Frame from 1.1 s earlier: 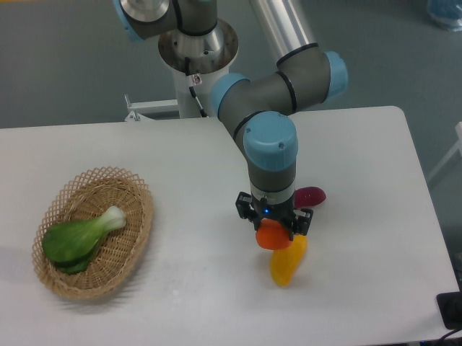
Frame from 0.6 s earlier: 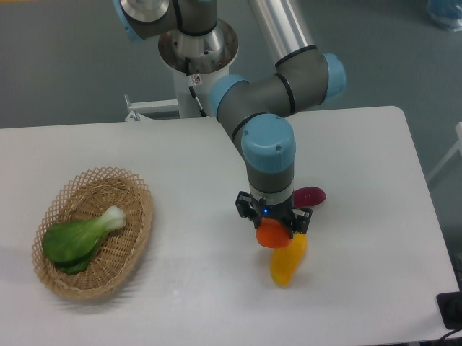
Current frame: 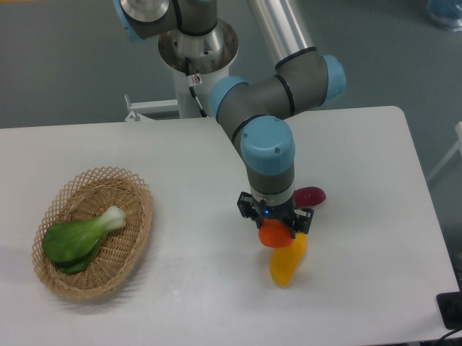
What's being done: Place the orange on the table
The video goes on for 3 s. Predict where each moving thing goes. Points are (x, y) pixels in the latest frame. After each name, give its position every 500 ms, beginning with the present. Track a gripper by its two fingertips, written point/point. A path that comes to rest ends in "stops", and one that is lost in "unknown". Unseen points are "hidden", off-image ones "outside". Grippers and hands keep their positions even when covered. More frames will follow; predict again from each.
round orange: (276, 231) (274, 231) (248, 226) (237, 228) (236, 233) (235, 237) (235, 240)
gripper: (293, 234)/(261, 225) (291, 235)/(260, 226) (263, 230)/(235, 220) (250, 228)/(221, 215) (254, 231)/(218, 219) (299, 231)/(258, 223) (327, 226)/(287, 213)

